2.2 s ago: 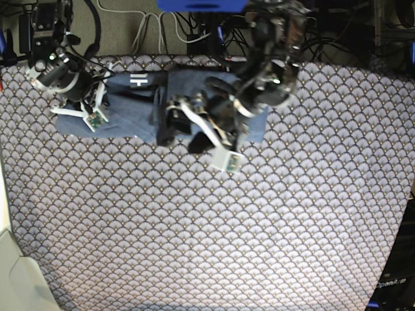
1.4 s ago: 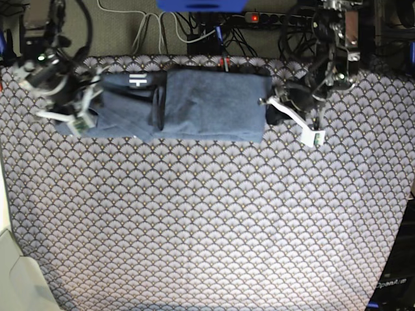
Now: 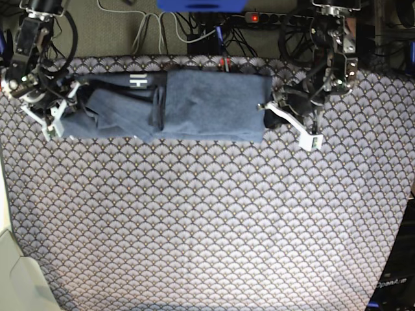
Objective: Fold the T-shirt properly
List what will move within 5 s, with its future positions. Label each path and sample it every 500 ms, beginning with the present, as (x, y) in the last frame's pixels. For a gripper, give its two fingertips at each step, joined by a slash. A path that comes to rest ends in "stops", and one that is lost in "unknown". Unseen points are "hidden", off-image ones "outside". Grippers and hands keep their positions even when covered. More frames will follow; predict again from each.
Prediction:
blue T-shirt with white lettering: (167, 105) (168, 106) (171, 106) (175, 106) (181, 106) (199, 108) (212, 108) (218, 107) (222, 107) stops
robot's left gripper: (265, 126)/(265, 126) (265, 126)/(265, 126) (266, 126)/(266, 126) (266, 127)/(266, 127) (270, 125)/(270, 125) (305, 128)/(305, 128) (303, 118)/(303, 118) (302, 111)/(302, 111) (301, 109)/(301, 109) (301, 108)/(300, 108) (302, 101)/(302, 101)
robot's right gripper: (79, 104)/(65, 110) (84, 108)/(68, 112) (85, 110)/(83, 111) (83, 126)/(81, 126) (98, 121)/(95, 122) (158, 122)/(155, 124) (195, 115)/(192, 117) (250, 102)/(248, 105) (260, 109)/(259, 111) (266, 103)/(258, 114) (299, 108)/(292, 123)

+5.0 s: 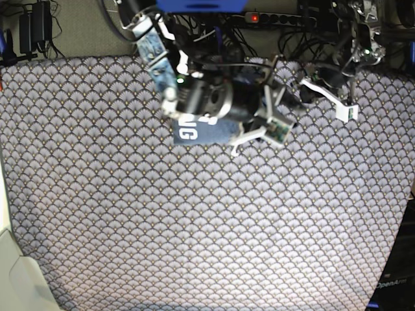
robot's left gripper: (302, 101)/(302, 101) (304, 98)/(303, 98) (304, 94)/(304, 94) (321, 82)/(320, 82) (326, 79)/(326, 79) (325, 83)/(325, 83) (280, 108)/(280, 108) (268, 102)/(268, 102) (273, 110)/(273, 110) (269, 112)/(268, 112) (279, 108)/(279, 108)
robot's right gripper: (299, 108)/(292, 123) (225, 121)/(224, 122) (243, 97)/(242, 97) (255, 117)/(254, 117) (257, 129)/(257, 130) (256, 136)/(255, 137) (210, 139)/(209, 140) (179, 136)/(179, 137) (192, 112)/(191, 113) (190, 106)/(190, 107) (224, 127)/(223, 128)

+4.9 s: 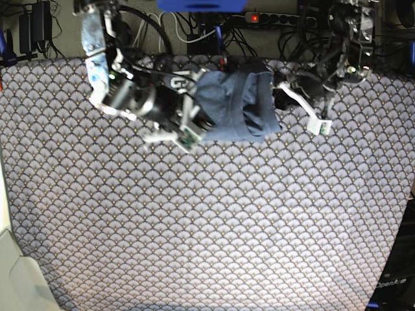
blue T-shirt with white lettering: (223, 104) (222, 104) (222, 104) (222, 104) (217, 109) (208, 116) (199, 124) (188, 133) (182, 139) stops
robot's left gripper: (276, 107)/(276, 107) (296, 99)/(296, 99) (294, 86)/(294, 86) (264, 71)/(264, 71) (256, 79)/(256, 79) (255, 91)/(255, 91) (242, 121)/(242, 121) (217, 155)/(217, 155) (204, 172)/(204, 172) (201, 174)/(201, 174) (256, 141)/(256, 141)
robot's right gripper: (211, 125)/(211, 125) (247, 126)/(246, 126) (249, 129)/(249, 130) (232, 152)/(231, 153) (192, 134)/(191, 135) (150, 131)/(150, 131) (146, 131)/(145, 131) (131, 123)/(130, 124) (137, 115)/(136, 116) (154, 103)/(153, 104) (118, 108)/(118, 109)

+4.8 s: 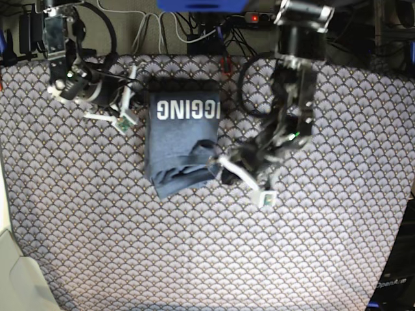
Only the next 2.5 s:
robot's left gripper: (224, 181)/(224, 181) (275, 106)/(275, 106) (269, 42)/(269, 42) outside outside outside
robot's right gripper: (141, 102)/(141, 103) (109, 99)/(108, 99) (94, 52)/(93, 53) (98, 1)/(97, 1) outside outside

